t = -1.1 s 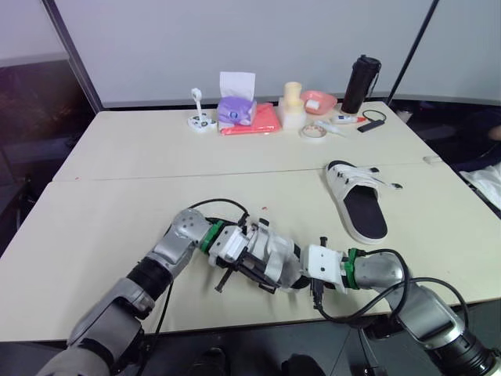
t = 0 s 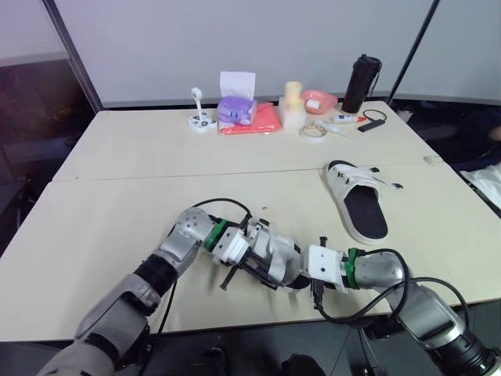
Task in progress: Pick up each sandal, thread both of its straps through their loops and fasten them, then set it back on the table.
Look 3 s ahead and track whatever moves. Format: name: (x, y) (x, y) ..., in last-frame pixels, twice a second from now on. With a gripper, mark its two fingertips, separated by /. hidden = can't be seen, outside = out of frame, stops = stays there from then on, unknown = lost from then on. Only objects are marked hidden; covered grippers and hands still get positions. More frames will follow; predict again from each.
left gripper: (279, 284)/(276, 289) (276, 274)/(271, 292) (273, 264)/(266, 294) (271, 243)/(265, 277) (271, 230)/(267, 260) (267, 258)/(264, 291) (265, 275)/(263, 310)

